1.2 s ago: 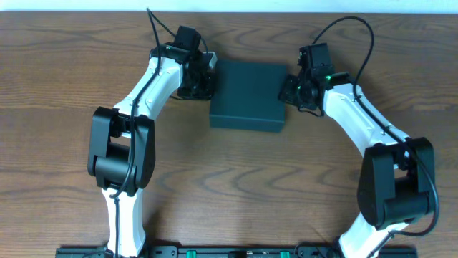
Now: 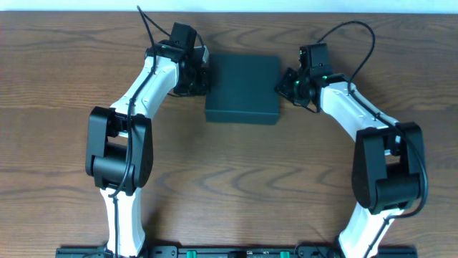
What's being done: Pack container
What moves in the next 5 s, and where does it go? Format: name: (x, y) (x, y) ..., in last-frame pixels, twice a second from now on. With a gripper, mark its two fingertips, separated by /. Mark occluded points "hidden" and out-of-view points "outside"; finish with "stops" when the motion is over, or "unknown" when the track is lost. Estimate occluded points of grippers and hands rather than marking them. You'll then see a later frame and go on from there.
dark green box: (243, 89) (244, 96) (246, 102) (243, 103) (239, 104) stops
left gripper: (199, 85)/(205, 86) (200, 93)/(207, 94) (201, 99)/(209, 101) (200, 102)/(207, 104) (187, 100)/(194, 102) (148, 90)/(156, 91) (98, 122)/(135, 123) (57, 172)/(134, 174) outside (101, 184)/(152, 198) (114, 168)/(159, 173)
right gripper: (278, 88)/(284, 87) (281, 96)/(286, 95) (282, 101)/(288, 100) (279, 102)/(284, 101) (279, 103)/(285, 102) (311, 102)/(318, 101) (328, 124)/(354, 119) (327, 173)/(377, 162) (338, 239)/(389, 224) (339, 183)/(392, 176) (324, 165)/(368, 163)

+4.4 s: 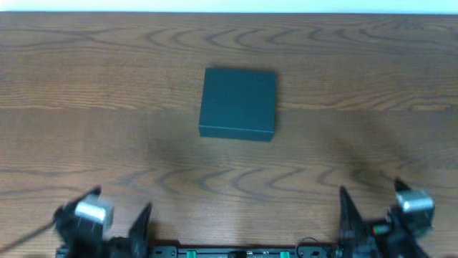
left gripper: (99, 188)/(150, 203) (112, 171)/(158, 178) (123, 165)/(164, 166) (126, 192)/(164, 194) (124, 185)/(163, 186) (120, 181)/(161, 182) (118, 167)/(159, 169) (117, 150)/(158, 153) (117, 143)/(157, 146) stops
right gripper: (342, 186)/(397, 179) (327, 169)/(373, 166) (315, 155)/(354, 155) (314, 155)/(352, 154) (307, 155)/(345, 148) (308, 155)/(347, 148) (308, 155)/(347, 148) (308, 155)/(347, 148) (312, 153)/(351, 147) (318, 149)/(358, 146) (323, 145)/(364, 145)

